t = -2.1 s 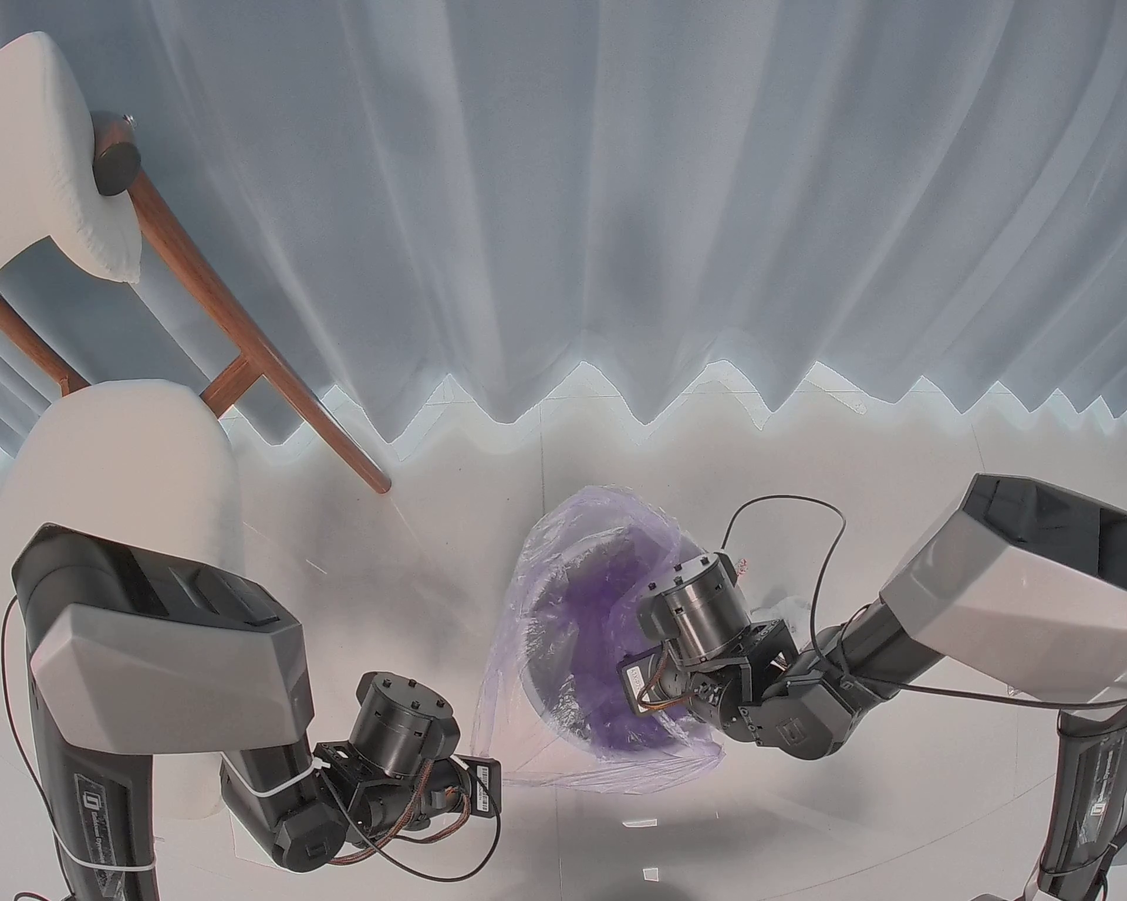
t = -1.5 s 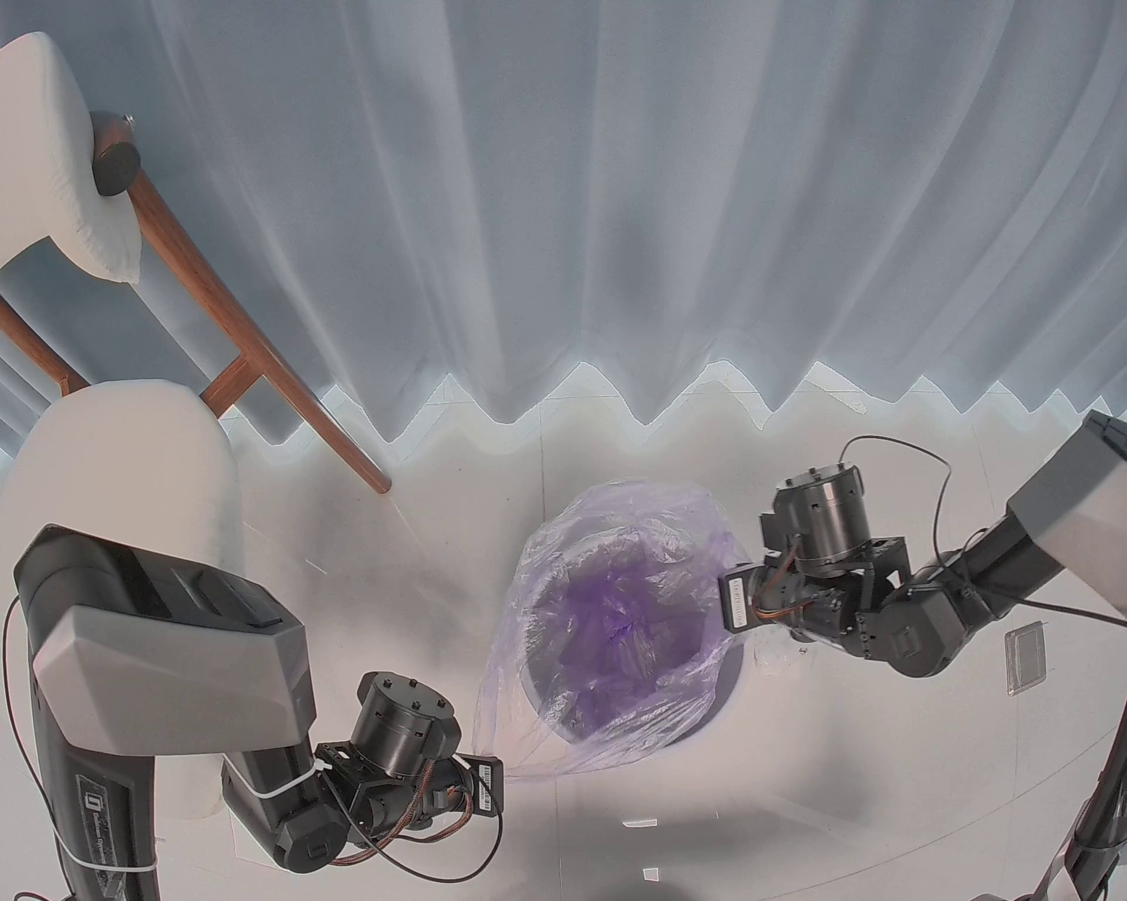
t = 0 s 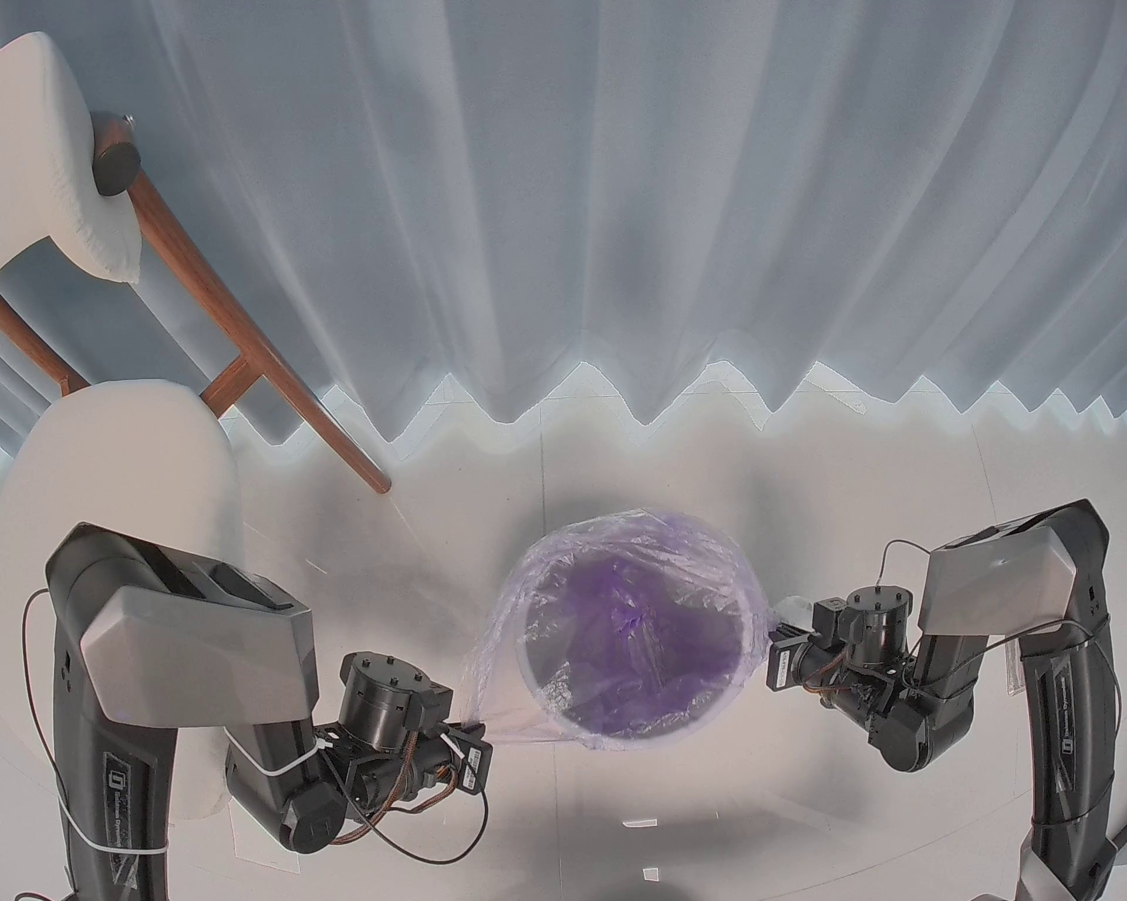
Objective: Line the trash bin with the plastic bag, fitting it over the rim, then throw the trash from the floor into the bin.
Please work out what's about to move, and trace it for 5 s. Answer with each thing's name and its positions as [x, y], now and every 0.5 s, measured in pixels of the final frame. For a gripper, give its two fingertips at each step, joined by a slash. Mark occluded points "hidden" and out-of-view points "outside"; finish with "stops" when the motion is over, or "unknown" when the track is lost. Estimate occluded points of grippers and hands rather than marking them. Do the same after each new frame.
purple plastic bag: [625, 630] [624, 616] [624, 603] [624, 603] [626, 650] [628, 680] stops
round white trash bin: [632, 642] [629, 625] [627, 608] [625, 607] [627, 657] [629, 689] stops
wooden chair with white cushions: [134, 431] [134, 431] [134, 431] [131, 441] [119, 499] [112, 537] stops
robot's left gripper: [474, 730]/[479, 732] [480, 703]/[484, 704] [430, 715]/[513, 743] [391, 658]/[477, 696] [371, 630]/[458, 672] [381, 667]/[465, 711] [383, 670]/[470, 709] [387, 674]/[474, 715] [392, 678]/[481, 721] [392, 679]/[481, 721] [407, 694]/[498, 739]
robot's right gripper: [773, 635]/[777, 634] [782, 588]/[789, 587] [762, 642]/[823, 630] [812, 647]/[861, 662] [819, 620]/[857, 654] [795, 651]/[853, 648] [735, 618]/[795, 574] [699, 642]/[740, 568] [687, 609]/[717, 558] [698, 562]/[700, 559] [686, 549]/[688, 549]

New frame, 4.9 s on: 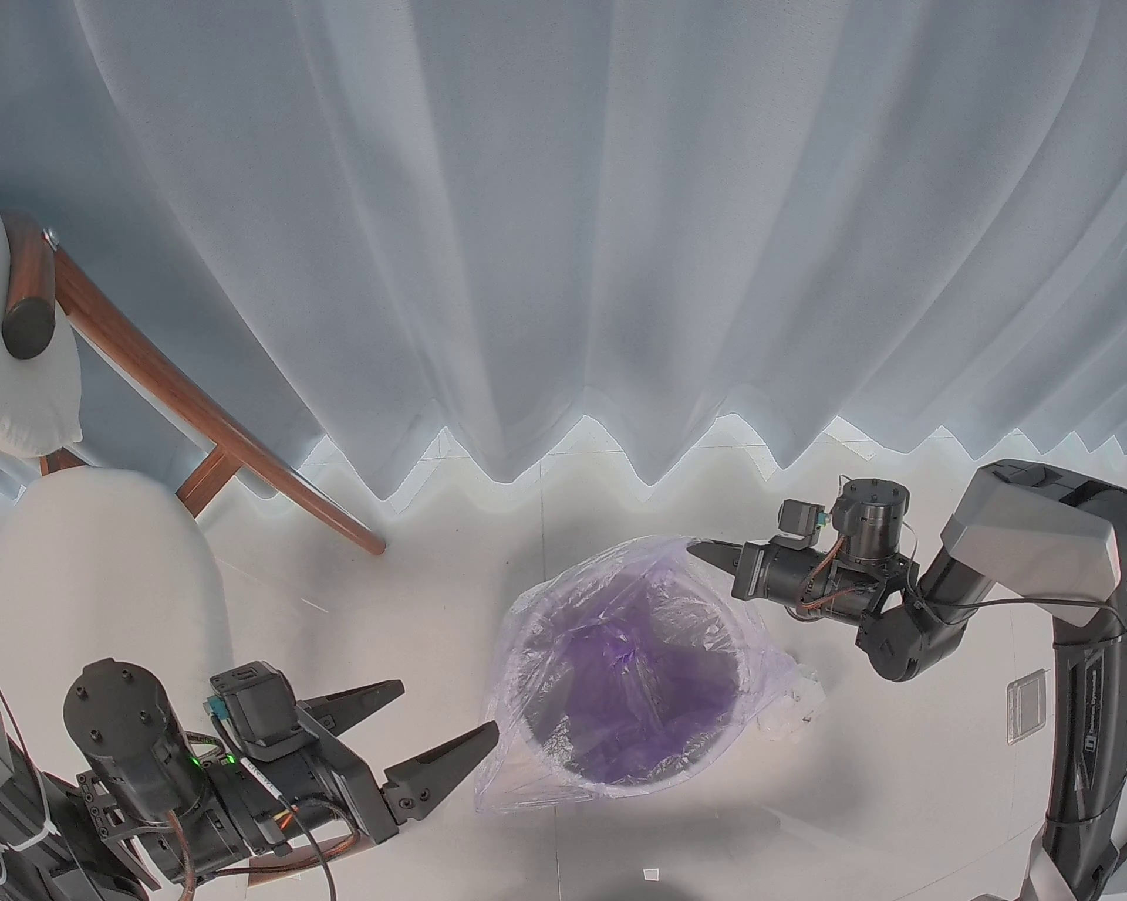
round white trash bin: [629, 686] [629, 683] [629, 683] [629, 683] [629, 683] [633, 689] [638, 695] [644, 697] [651, 694] stops
robot's left gripper: [401, 689]/[492, 732] [410, 699]/[503, 743] [410, 699]/[503, 742] [418, 705]/[512, 752] [414, 702]/[509, 748] [415, 703]/[512, 750] [404, 693]/[502, 737] [445, 649]/[538, 689] [502, 668]/[602, 723] [473, 630]/[577, 690] [492, 618]/[531, 636]
robot's right gripper: [691, 552]/[693, 552] [662, 547]/[693, 555] [730, 528]/[776, 549] [780, 624]/[837, 613] [732, 697]/[804, 674] [704, 712]/[779, 688] [702, 687]/[727, 680] [735, 654]/[745, 652] [755, 630]/[766, 627] [753, 636]/[764, 631] [750, 640]/[761, 635]

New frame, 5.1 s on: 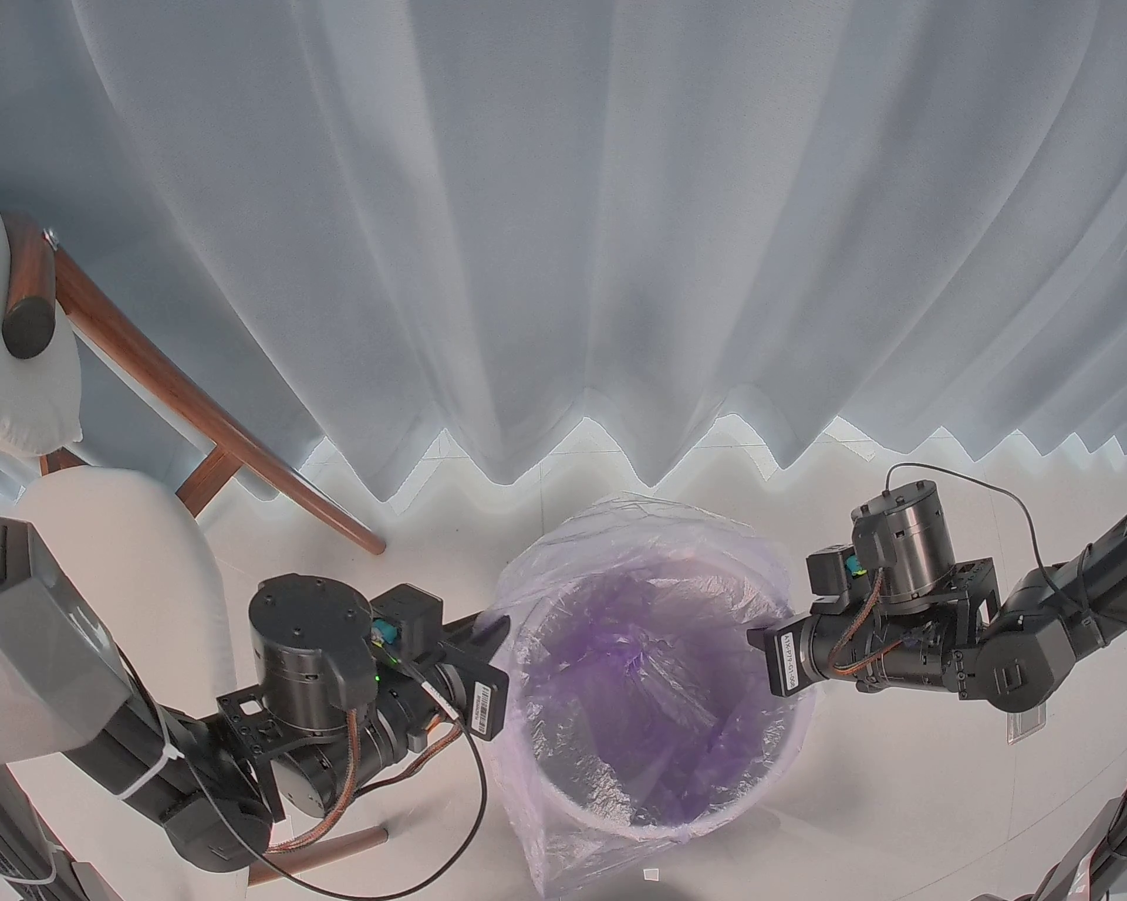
purple plastic bag: [648, 681] [629, 690] [649, 703] [669, 716] [675, 717] [678, 710] [675, 691] [663, 675] [623, 679] [610, 699] [600, 712]
round white trash bin: [659, 693] [643, 713] [664, 731] [685, 750] [698, 707] [702, 687] [699, 673] [688, 660] [652, 669] [636, 685] [624, 697]
robot's left gripper: [494, 620]/[505, 625] [443, 588]/[448, 590] [448, 596]/[453, 598] [469, 659]/[474, 660] [464, 763]/[469, 766] [477, 730]/[482, 732] [434, 730]/[522, 749] [375, 689]/[474, 706] [404, 592]/[484, 559] [482, 481]/[528, 395] [487, 574]/[562, 541]
robot's right gripper: [750, 641]/[761, 636] [739, 656]/[748, 651] [751, 649]/[758, 642] [766, 635]/[772, 628] [785, 595]/[791, 590] [778, 580]/[785, 575] [778, 578]/[784, 574] [770, 557]/[777, 554] [718, 582]/[725, 577] [688, 621]/[695, 616] [660, 629]/[690, 606]

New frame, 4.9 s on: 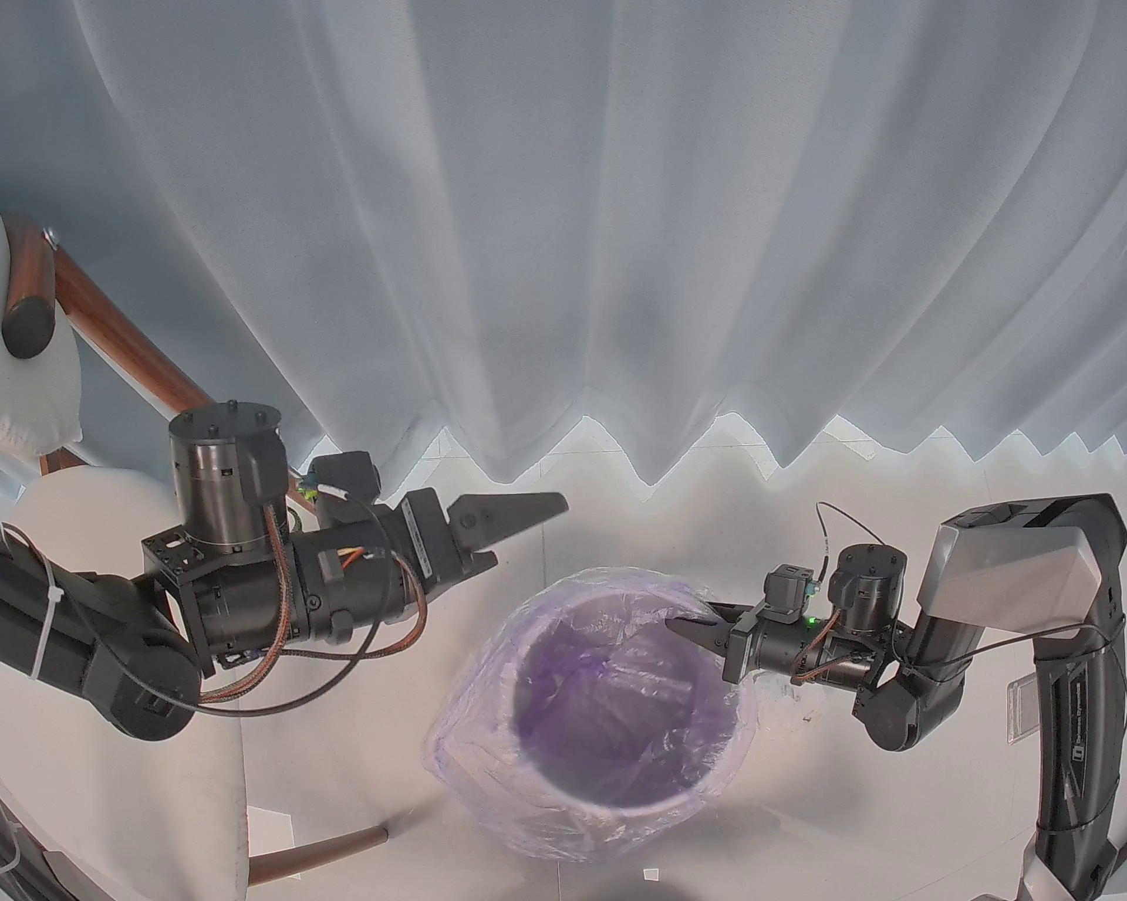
purple plastic bag: [599, 714] [603, 704] [608, 693] stops
wooden chair with white cushions: [111, 540] [120, 535] [130, 531] [136, 528] [136, 528] [100, 545] [81, 548] [88, 537] stops
robot's left gripper: [495, 558]/[561, 508] [460, 645]/[545, 667] [466, 630]/[552, 677] [492, 644]/[573, 688] [466, 664]/[549, 713] [311, 692]/[392, 747] [191, 682]/[264, 729] [334, 647]/[419, 708] [446, 644]/[532, 708] [476, 647]/[560, 702] [482, 657]/[569, 697]
robot's right gripper: [670, 625]/[684, 614] [654, 629]/[698, 594] [668, 605]/[713, 569] [686, 588]/[731, 554] [688, 589]/[733, 555] [690, 589]/[735, 555] [689, 588]/[734, 553] [692, 590]/[738, 555] [696, 605]/[743, 570] stops

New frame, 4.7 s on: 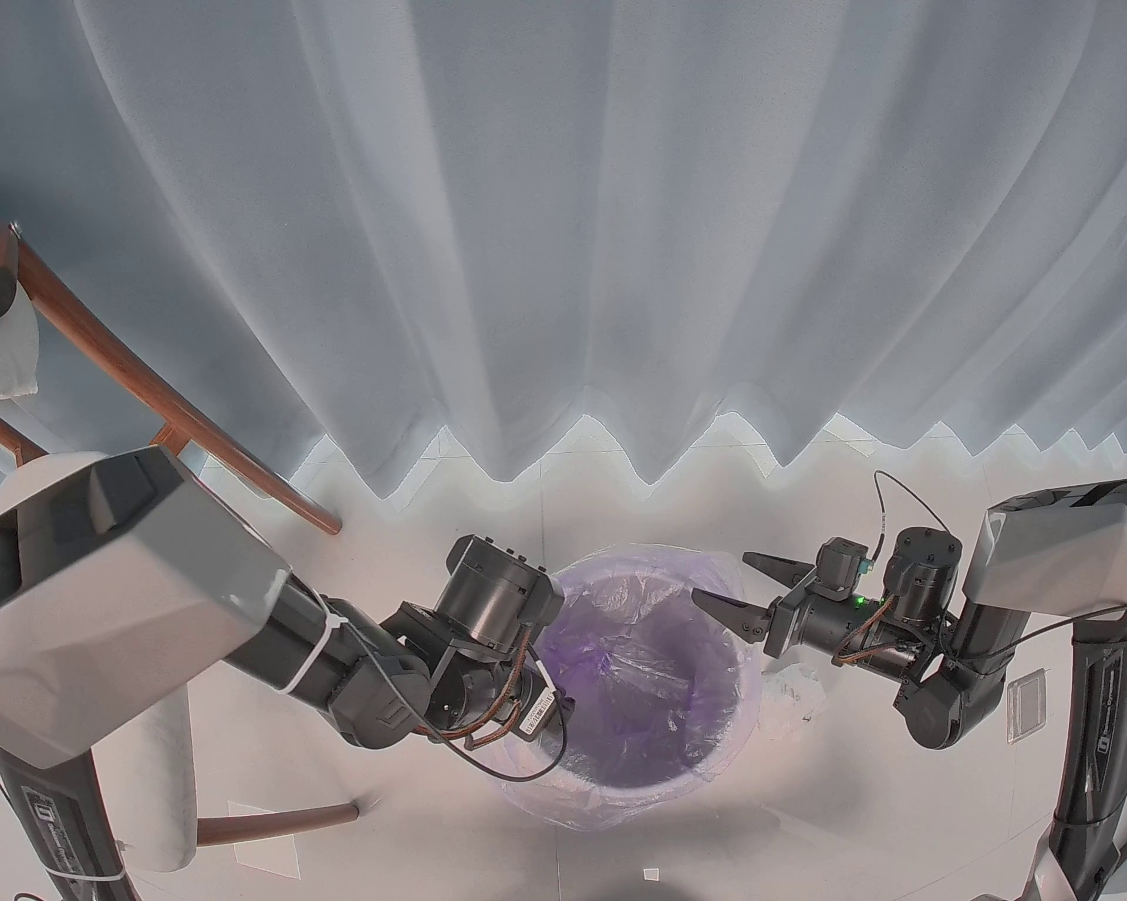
purple plastic bag: [611, 686] [619, 692] [627, 698] [631, 700] [634, 701] [636, 700] [637, 691] [636, 689] [645, 685] [655, 682] [639, 675]
round white trash bin: [629, 681] [638, 687] [648, 694] [650, 698] [650, 701] [650, 702] [651, 693] [650, 692] [658, 694] [666, 696] [649, 674]
robot's left gripper: [483, 650]/[566, 703] [481, 667]/[571, 696] [541, 679]/[552, 681] [543, 641]/[554, 643] [557, 625]/[568, 630] [548, 623]/[559, 628] [548, 607]/[559, 613] [548, 603]/[560, 609] [546, 602]/[558, 608] [564, 596]/[576, 603] [540, 577]/[552, 584]
robot's right gripper: [697, 601]/[745, 566] [698, 597]/[746, 562] [730, 582]/[777, 552] [857, 557]/[889, 565] [844, 621]/[876, 620] [825, 611]/[839, 608] [825, 608]/[834, 608] [792, 623]/[832, 619] [805, 605]/[807, 605] [805, 591]/[808, 592] [805, 614]/[807, 614]

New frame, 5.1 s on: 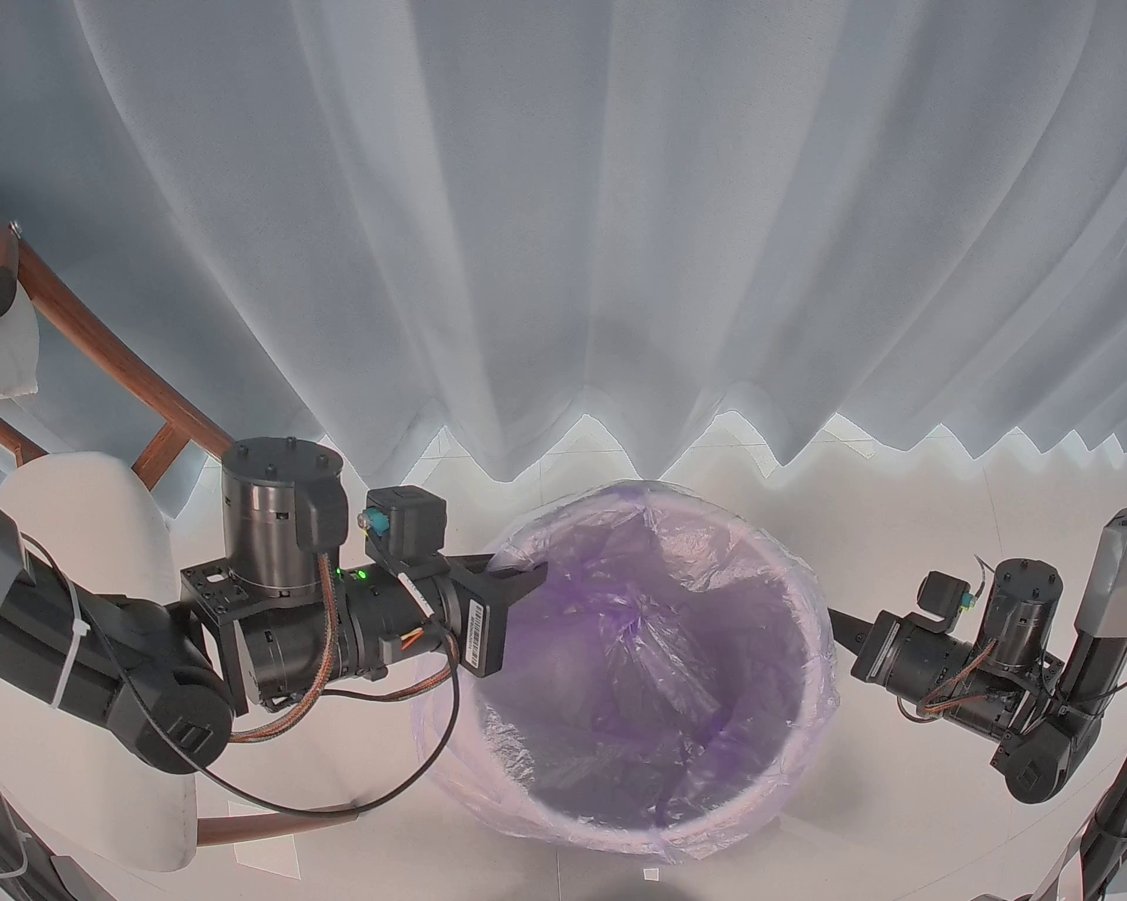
purple plastic bag: [634, 674] [618, 648] [616, 627] [615, 606] [620, 575] [613, 554] [592, 575] [598, 588] [608, 597] [617, 611] [638, 637]
round white trash bin: [645, 669] [632, 646] [632, 621] [632, 596] [641, 566] [630, 553] [613, 567] [623, 580] [636, 592] [648, 606] [665, 625]
robot's left gripper: [532, 566]/[544, 573] [516, 545]/[528, 551] [516, 516]/[529, 521] [525, 489]/[538, 493] [525, 455]/[539, 457] [507, 449]/[521, 452] [490, 476]/[504, 479] [512, 497]/[527, 499] [539, 508]/[554, 511] [549, 519]/[565, 523] [528, 521]/[641, 554]
robot's right gripper: [807, 620]/[809, 621] [804, 608]/[848, 626] [791, 654]/[831, 661] [764, 670]/[809, 674] [747, 643]/[797, 650] [807, 614]/[854, 632] [832, 574]/[868, 593] [749, 574]/[798, 580] [724, 585]/[783, 585] [756, 587]/[764, 587] [757, 590]/[766, 590]

